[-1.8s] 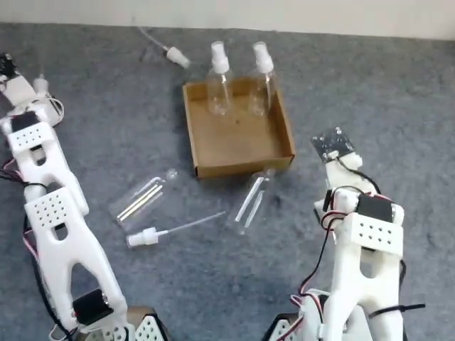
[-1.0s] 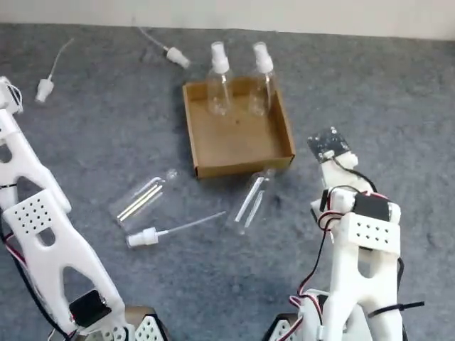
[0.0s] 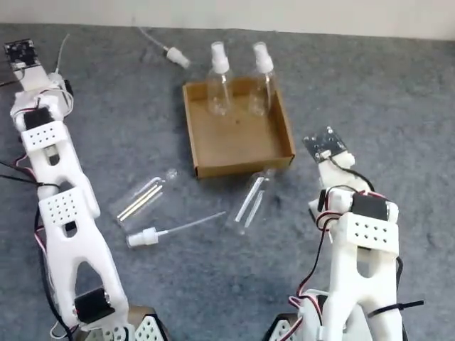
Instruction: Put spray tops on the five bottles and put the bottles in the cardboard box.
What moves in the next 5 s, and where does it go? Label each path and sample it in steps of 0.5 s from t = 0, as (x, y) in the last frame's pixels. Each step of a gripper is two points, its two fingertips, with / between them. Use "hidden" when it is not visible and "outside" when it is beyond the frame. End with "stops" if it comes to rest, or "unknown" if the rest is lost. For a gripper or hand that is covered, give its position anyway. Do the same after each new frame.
white spray top with tube: (56, 72) (50, 74) hidden hidden (77, 176) (93, 194) stops
left gripper: (47, 94)/(69, 85) (53, 95)/(74, 90) (50, 107)/(60, 102) (20, 139)/(31, 138) (55, 193)/(65, 199) (44, 207)/(56, 215) (62, 202)/(76, 208) (71, 209)/(92, 195) (71, 216)/(94, 189) (78, 222)/(101, 173) (83, 226)/(107, 156)

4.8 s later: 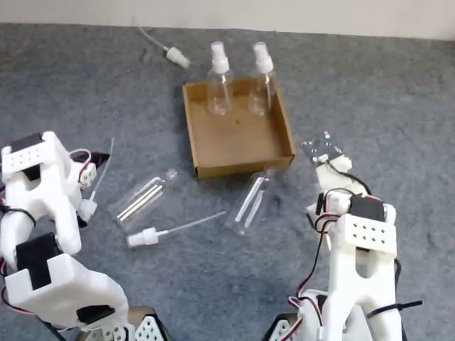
white spray top with tube: (94, 193) (94, 194) (94, 195) (94, 192) (95, 189) (95, 187) (95, 188) (95, 188) (94, 187) (90, 185) (85, 183)
left gripper: (86, 226)/(110, 156) (78, 227)/(103, 157) (69, 228)/(96, 158) (66, 221)/(94, 158) (62, 213)/(92, 157) (60, 207)/(89, 162) (57, 203)/(79, 182) (52, 190)/(73, 175) (72, 205)/(94, 195) (62, 206)/(87, 178) (52, 207)/(80, 162)

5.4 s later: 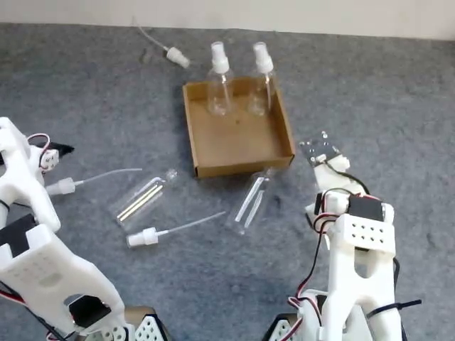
white spray top with tube: (82, 182) (78, 183) (65, 185) hidden (41, 190) (41, 190) hidden (33, 167) (90, 126) (159, 109) (181, 115)
clear plastic bottle: hidden hidden hidden hidden hidden hidden hidden (270, 184) (209, 180) (206, 192) (205, 195)
left gripper: (44, 207)/(74, 148) (58, 209)/(78, 173) (47, 191)/(59, 184) (42, 185)/(54, 189) (39, 179)/(51, 183) (39, 175)/(51, 177) (31, 170)/(45, 173) (29, 139)/(48, 140) (65, 96)/(94, 94) (138, 78)/(166, 77) (163, 82)/(188, 81)
right gripper: (313, 227)/(336, 213) (313, 227)/(336, 213) (313, 227)/(336, 213) (313, 227)/(336, 213) (313, 227)/(336, 213) (313, 227)/(336, 213) (303, 212)/(327, 198) (260, 189)/(286, 173) (191, 190)/(217, 167) (188, 203)/(216, 178) (188, 206)/(216, 181)

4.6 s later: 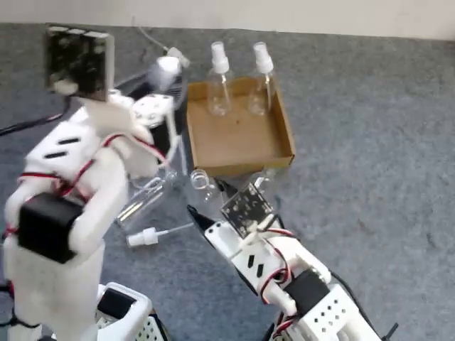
white spray top with tube: (173, 105) (182, 118) (192, 131) (188, 143) (166, 153) (143, 163) (148, 169) (148, 169) (147, 171) (161, 178) (176, 188)
clear plastic bottle: (205, 194) (205, 195) (205, 196) (203, 199) (196, 206) (190, 212) (188, 213) (188, 213) (188, 213) (189, 215) (197, 217)
left gripper: (152, 75)/(181, 73) (165, 83)/(190, 84) (178, 92)/(200, 94) (171, 105)/(189, 106) (131, 123)/(148, 122) (92, 142)/(106, 138) (86, 135)/(110, 121) (103, 148)/(135, 130) (117, 155)/(139, 147) (141, 151)/(157, 146) (163, 167)/(179, 164)
right gripper: (188, 205)/(215, 180) (188, 206)/(216, 181) (188, 207)/(216, 182) (186, 212)/(213, 185) (182, 221)/(207, 192) (177, 230)/(200, 199) stops

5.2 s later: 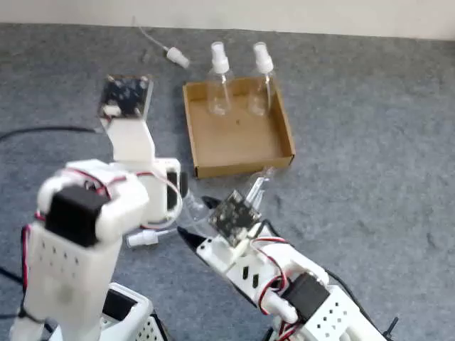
white spray top with tube: (181, 193) (205, 162) (212, 127) (187, 105) (181, 138) (219, 99) hidden hidden hidden hidden hidden
clear plastic bottle: (203, 217) (215, 194) (215, 168) (193, 150) (178, 162) (215, 115) hidden hidden hidden hidden hidden
left gripper: (168, 178)/(185, 175) (143, 175)/(175, 177) (126, 172)/(170, 175) (140, 174)/(188, 180) (151, 169)/(191, 199) (127, 170)/(174, 174) (124, 168)/(172, 170) stops
right gripper: (177, 227)/(202, 197) (193, 197)/(222, 169) (195, 162)/(228, 139) (172, 141)/(206, 122) (161, 161)/(192, 146) (202, 116)/(230, 105) (201, 114)/(228, 104) (200, 116)/(227, 105) (198, 118)/(227, 107) (195, 118)/(230, 105) (189, 107)/(226, 94)

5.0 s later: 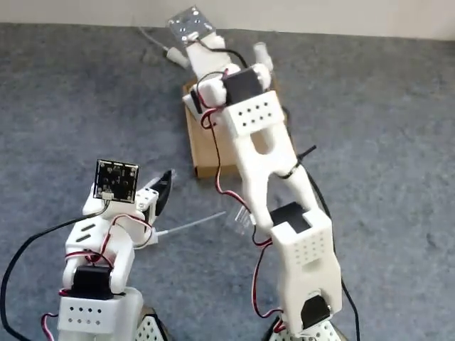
clear plastic bottle: (251, 202) (251, 202) (251, 202) (251, 202) (251, 202) (251, 202) (253, 201) (256, 200) (287, 213) (320, 226) (326, 230)
left gripper: (124, 168)/(172, 169) (107, 166)/(155, 166) (86, 154)/(133, 148) (87, 159)/(134, 153) (83, 161)/(123, 165) (78, 162)/(111, 176) (78, 166)/(107, 173) (77, 169)/(104, 170) (132, 215)/(144, 233) (138, 229)/(145, 249) (139, 232)/(145, 249)
right gripper: (189, 107)/(226, 94) (267, 80)/(304, 74) (291, 190)/(326, 183) (287, 229)/(321, 220) (284, 213)/(319, 206) (282, 198)/(317, 192) (261, 199)/(295, 197) (240, 201)/(273, 203) (273, 219)/(299, 216) (306, 245)/(331, 232) (315, 249)/(340, 234)

